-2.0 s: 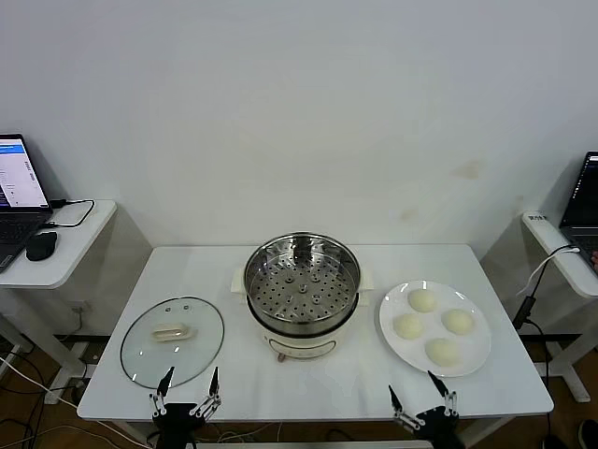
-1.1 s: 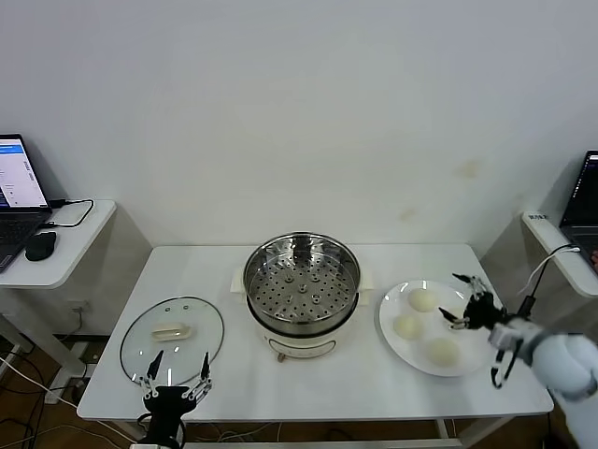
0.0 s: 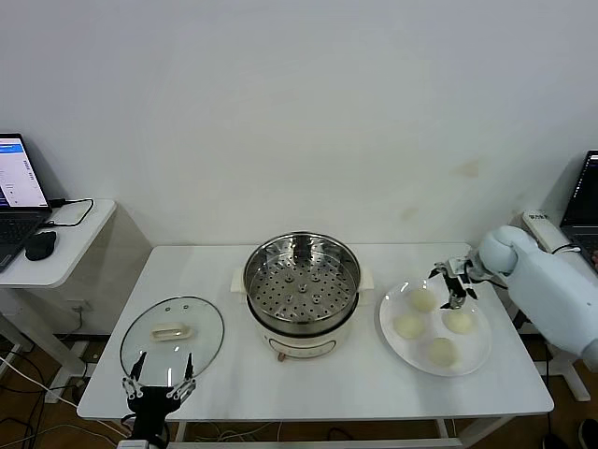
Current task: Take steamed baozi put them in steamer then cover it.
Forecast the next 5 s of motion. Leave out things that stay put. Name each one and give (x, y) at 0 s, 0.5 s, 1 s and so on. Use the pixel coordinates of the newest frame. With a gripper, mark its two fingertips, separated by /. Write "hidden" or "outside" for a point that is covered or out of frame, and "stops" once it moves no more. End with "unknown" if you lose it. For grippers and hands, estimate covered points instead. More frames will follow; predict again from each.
white baozi: (422, 300) (422, 300) (422, 299) (422, 298) (425, 276) (398, 263) (354, 258) (310, 252) (301, 256) (298, 261) (297, 263)
robot's left gripper: (145, 353)/(190, 355) (144, 352)/(189, 353) (146, 352)/(190, 354) (147, 352)/(191, 353) (151, 348)/(196, 350) (151, 344)/(196, 347) (144, 343)/(190, 345) (140, 346)/(186, 346) (141, 347)/(187, 347) (140, 344)/(187, 344) (144, 336)/(190, 337)
robot's right gripper: (431, 282)/(441, 311) (425, 284)/(434, 311) (422, 289)/(430, 312) (423, 290)/(429, 307) (427, 262)/(434, 279) (389, 212)/(397, 231) (322, 227)/(336, 243) (298, 248)/(315, 258) (290, 258)/(313, 266) (291, 236)/(321, 248) (356, 216)/(377, 246)

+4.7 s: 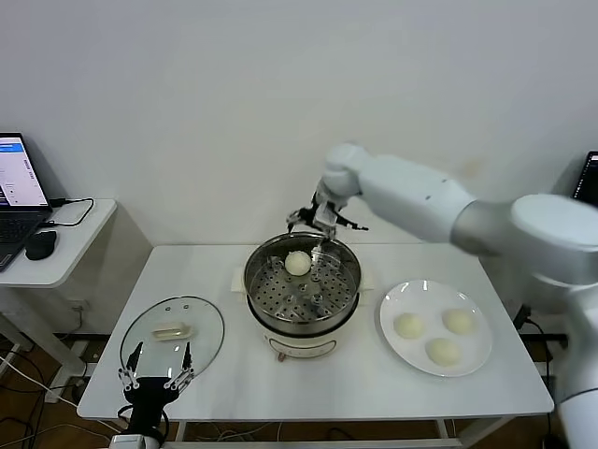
white baozi: (408, 326) (408, 326) (408, 326) (408, 326) (408, 326) (408, 326) (408, 324) (410, 295) (399, 259) (331, 247) (284, 270)
robot's left gripper: (141, 342)/(188, 342) (143, 334)/(189, 336) (142, 336)/(188, 338) (141, 337)/(187, 338) (140, 339)/(186, 340) (142, 341)/(187, 341) (143, 341)/(188, 341) (143, 335)/(189, 337) (145, 328)/(191, 330) (140, 328)/(186, 330) (139, 330)/(185, 331)
robot's right gripper: (303, 221)/(331, 240) (384, 228)/(402, 260) (428, 274)/(442, 308) (430, 300)/(443, 333) (413, 310)/(424, 341) (407, 311)/(417, 338) (409, 314)/(416, 336) (418, 292)/(424, 312) (392, 235)/(397, 257) (316, 236)/(319, 258) (284, 266)/(285, 288)

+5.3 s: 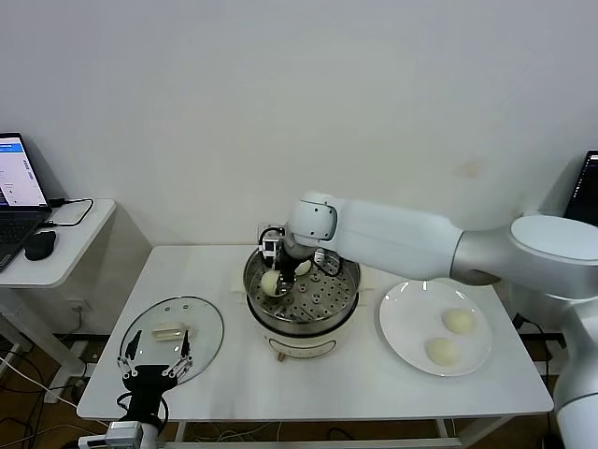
white baozi: (443, 351) (443, 351) (443, 351) (443, 351) (443, 351) (443, 351) (443, 351) (440, 331) (436, 298) (401, 267) (336, 262)
robot's right gripper: (279, 275)/(278, 296) (287, 258)/(288, 291) (355, 247)/(364, 281) (432, 284)/(447, 319) (451, 319)/(466, 354) (452, 334)/(465, 369) (443, 336)/(453, 366) (444, 338)/(452, 361) (446, 305)/(452, 328) (396, 239)/(403, 262) (321, 258)/(335, 279)

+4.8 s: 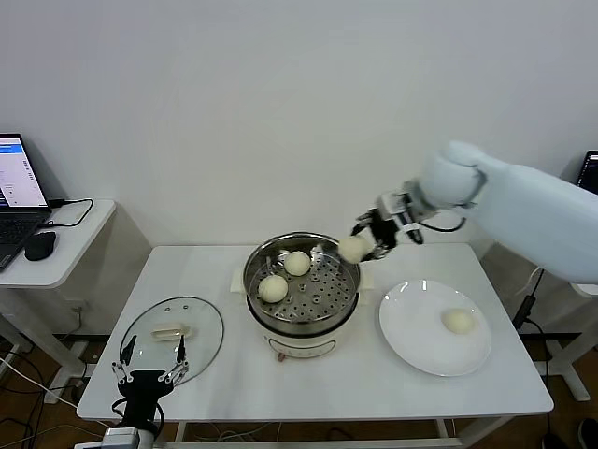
white baozi: (353, 249) (310, 283) (305, 302) (305, 306) stops
white baozi: (458, 321) (458, 321) (458, 321) (458, 321) (458, 321) (458, 321) (458, 321) (458, 321) (458, 320) (457, 315) (441, 280)
robot's right gripper: (345, 243)/(355, 265) (303, 278)/(322, 294) (297, 299)/(321, 308) (292, 300)/(327, 311) (314, 249)/(342, 275) (401, 248)/(413, 283) (454, 286)/(465, 319) (468, 300)/(477, 332) (459, 310)/(467, 336) (456, 310)/(462, 331) (448, 272)/(453, 295)

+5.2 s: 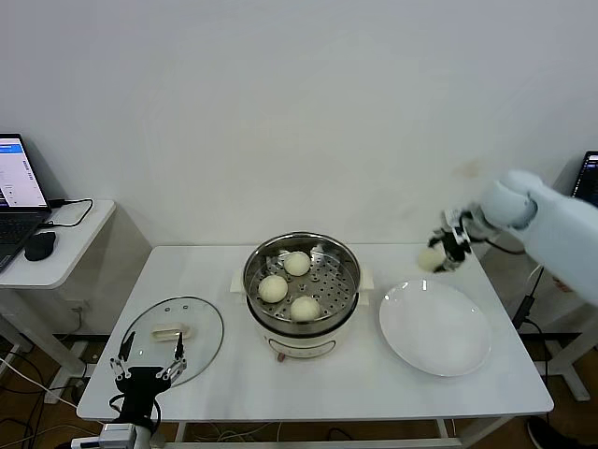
white baozi: (432, 259) (363, 244) (332, 267) (327, 280) stops
robot's left gripper: (133, 332)/(180, 333) (131, 332)/(178, 332) (128, 332)/(175, 331) (127, 331)/(174, 330) (127, 331)/(175, 330) (132, 330)/(179, 330) (141, 337)/(187, 338) (132, 337)/(176, 347) (147, 333)/(167, 354) (153, 323)/(163, 346) (157, 311)/(164, 334)
robot's right gripper: (428, 245)/(433, 269) (362, 235)/(365, 260) (335, 261)/(337, 285) (332, 270)/(332, 293) (335, 256)/(333, 288) (340, 242)/(330, 275) (358, 236)/(333, 265) (443, 284)/(407, 296) (510, 326)/(469, 326) (539, 357)/(494, 352) (552, 374)/(506, 366)

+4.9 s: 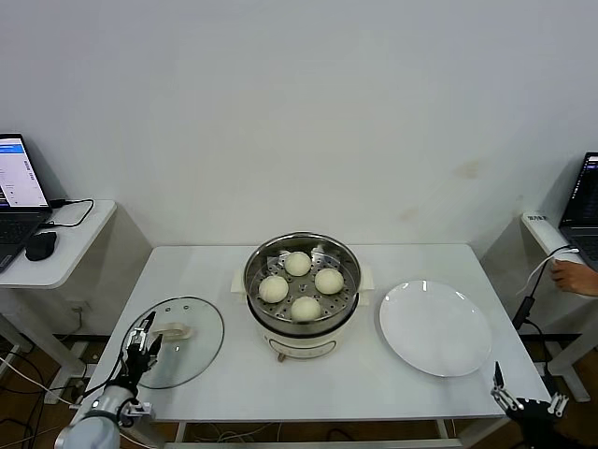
glass lid with cream handle: (172, 341) (172, 341) (172, 341) (164, 323) (157, 305) (161, 288) (214, 280) (267, 271) (292, 270) (299, 274) (302, 277)
robot's left gripper: (155, 313)/(163, 336) (161, 303)/(168, 325) (165, 302)/(170, 317) (164, 309)/(165, 311) (146, 291)/(147, 293) (149, 249)/(151, 252) (212, 231)/(213, 234) (268, 229)/(269, 232) (300, 230)/(301, 233) (306, 237)/(306, 240) (305, 242)/(305, 244)
robot's right gripper: (551, 371)/(504, 364) (556, 379)/(509, 371) (549, 380)/(502, 373) (540, 375)/(494, 370) (525, 368)/(479, 366) (507, 365)/(462, 365) (480, 360)/(437, 361) (465, 357)/(424, 360) (459, 358)/(418, 361) (454, 359)/(413, 363) (452, 361)/(411, 365)

